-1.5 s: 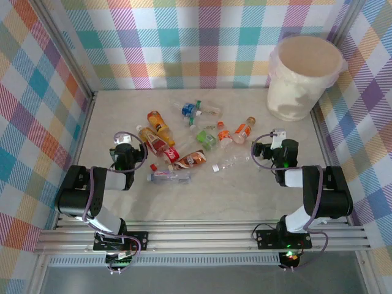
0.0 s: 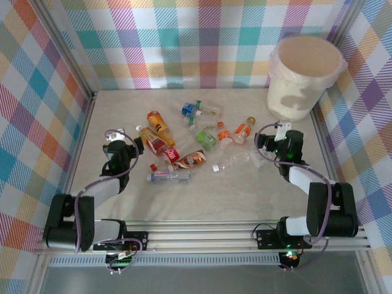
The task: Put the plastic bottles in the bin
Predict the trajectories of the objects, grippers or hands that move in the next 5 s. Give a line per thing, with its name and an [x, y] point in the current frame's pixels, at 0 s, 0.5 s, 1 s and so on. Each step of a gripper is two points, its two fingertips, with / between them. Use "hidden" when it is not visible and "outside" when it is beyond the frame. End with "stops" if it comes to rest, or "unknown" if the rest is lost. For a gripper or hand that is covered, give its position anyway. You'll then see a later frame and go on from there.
clear bottle with pale label: [257, 155] [256, 154] [256, 154] [255, 153] [254, 155] [252, 157] [250, 157] [251, 157] [253, 157] [256, 152] [257, 93]
clear bottle with white cap: [231, 162] [229, 163] [227, 163] [225, 164] [223, 164] stops
robot's left gripper: [112, 139]/[133, 134] [106, 145]/[125, 132] [116, 147]/[133, 134] [117, 148]/[134, 135] [120, 146]/[137, 134] [121, 146]/[138, 133] [122, 147]/[139, 135] [123, 147]/[140, 135] [123, 147]/[140, 135] [126, 143]/[143, 131] [154, 125]/[172, 117]
robot's right gripper: [261, 131]/[282, 131] [261, 139]/[280, 147] [255, 151]/[275, 156] [248, 149]/[269, 151] [247, 152]/[266, 154] [249, 153]/[269, 155] [243, 153]/[263, 154] [245, 150]/[265, 150] [243, 155]/[263, 155] [249, 150]/[267, 150] [252, 100]/[268, 102]

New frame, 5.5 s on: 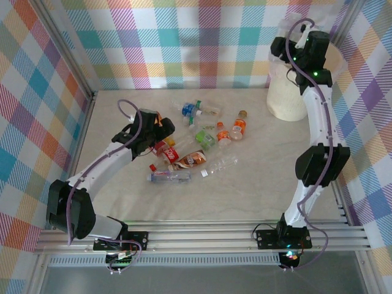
clear bottle with pale label: [287, 34] [307, 35] [299, 51] [292, 67] [284, 70] [282, 75] hidden hidden hidden hidden hidden
tea bottle with red and gold label: [153, 141] [153, 141] [153, 141] [153, 141] [153, 141] [153, 141] [153, 141] [153, 141] [153, 142] [149, 142] [156, 129]
white lined bin: [304, 77] [304, 77] [301, 78] [294, 83] [289, 86] stops
robot's left gripper: [150, 133]/[169, 122] [154, 131]/[172, 121] [155, 133]/[173, 123] [155, 131]/[173, 122] [155, 131]/[174, 123] [151, 135]/[170, 126] [143, 142]/[162, 131] [144, 144]/[160, 133] [147, 146]/[160, 136] [146, 145]/[158, 139] [143, 137]/[155, 132]
robot's right gripper: [279, 39]/[296, 45] [294, 39]/[310, 47] [289, 56]/[305, 62] [283, 65]/[299, 71] [272, 65]/[288, 72] [270, 66]/[288, 73] [275, 58]/[295, 64] [256, 88]/[273, 88] [249, 96]/[266, 93] [237, 108]/[253, 104] [236, 113]/[252, 113]

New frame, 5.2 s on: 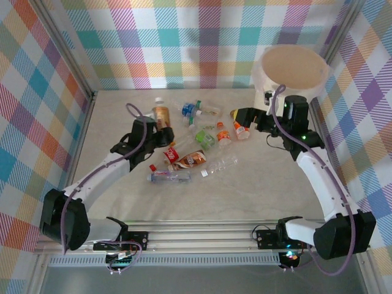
tea bottle with red and gold label: [162, 121] [212, 116] [235, 121] [236, 121] [243, 115] [258, 93] [281, 65] [298, 54] hidden hidden hidden
robot's left gripper: [157, 130]/[169, 128] [211, 121]/[223, 128] [223, 125]/[234, 134] [223, 126]/[235, 134] [217, 119]/[237, 132] [185, 121]/[209, 128] [157, 126]/[182, 124] [151, 130]/[176, 126] [134, 140]/[157, 130] [134, 143]/[156, 133] [138, 146]/[158, 134]
robot's right gripper: [236, 111]/[251, 113] [229, 108]/[240, 111] [230, 113]/[240, 116] [231, 115]/[238, 117] [238, 111]/[247, 113] [256, 85]/[269, 85] [285, 50]/[301, 52] [294, 55]/[309, 57] [287, 66]/[304, 68] [282, 64]/[305, 67] [280, 65]/[305, 68]

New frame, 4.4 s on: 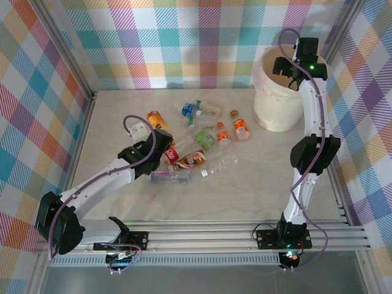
orange-label bottle with gold cap: [241, 126] [241, 126] [241, 126] [241, 126] [241, 126] [241, 126] [241, 126] [241, 114] [243, 100] [265, 80] [289, 63]
robot's left gripper: [134, 143]/[156, 133] [138, 146]/[158, 135] [141, 145]/[160, 133] [141, 143]/[159, 131] [142, 144]/[159, 130] [141, 147]/[158, 133] [143, 145]/[160, 132] [160, 137]/[177, 127] [178, 129]/[195, 124] [177, 129]/[194, 124] [175, 128]/[193, 122]
robot's right gripper: [282, 64]/[305, 68] [282, 61]/[307, 65] [253, 85]/[277, 84] [229, 115]/[249, 111] [233, 124]/[248, 120] [234, 126]/[247, 122] [235, 126]/[245, 123] [236, 117]/[247, 114] [234, 100]/[246, 97] [247, 80]/[260, 76] [287, 60]/[301, 60]

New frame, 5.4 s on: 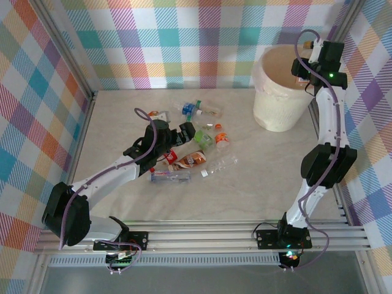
orange-label bottle with gold cap: [304, 64] [311, 69] [301, 84] hidden hidden hidden hidden hidden hidden hidden hidden
bluish water bottle: [170, 177] [170, 177] [170, 177] [170, 177] [170, 177] [170, 177] [171, 178] [174, 182] [175, 181] [175, 176] [184, 158]
robot's left gripper: [173, 129]/[191, 123] [168, 131]/[186, 125] [162, 132]/[181, 124] [157, 135]/[175, 125] [148, 143]/[167, 131] [146, 156]/[162, 141] [154, 172]/[167, 154] [160, 178]/[169, 158] [162, 178]/[167, 165] [160, 172]/[166, 163] [168, 144]/[175, 136]
robot's right gripper: [300, 63]/[313, 64] [309, 66]/[323, 66] [313, 64]/[333, 65] [304, 63]/[329, 65] [285, 62]/[310, 62] [258, 79]/[279, 78] [237, 98]/[255, 95] [238, 98]/[257, 95] [241, 98]/[260, 96] [241, 99]/[260, 96] [237, 103]/[255, 100]

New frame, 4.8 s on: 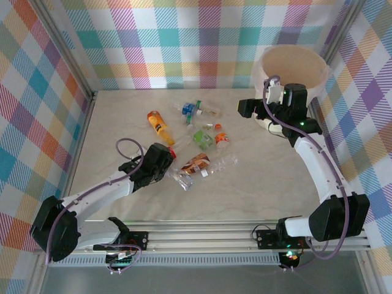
bluish water bottle: [175, 173] [198, 135] [221, 112] [225, 108] [230, 104] [242, 88] [269, 59] [297, 48] [300, 64] [298, 70] [290, 78]
robot's left gripper: [162, 162]/[169, 153] [187, 118]/[195, 112] [217, 91]/[224, 89] [221, 91]/[227, 90] [213, 89]/[228, 88] [176, 93]/[194, 87] [151, 117]/[171, 108] [139, 126]/[158, 115] [142, 134]/[163, 124] [150, 141]/[171, 132] [157, 141]/[178, 134]
robot's right gripper: [240, 101]/[259, 99] [229, 111]/[242, 106] [219, 122]/[226, 116] [219, 123]/[222, 120] [221, 118]/[225, 115] [236, 99]/[244, 97] [264, 67]/[273, 66] [291, 52]/[301, 53] [293, 70]/[305, 72] [294, 70]/[311, 73] [290, 69]/[311, 72]

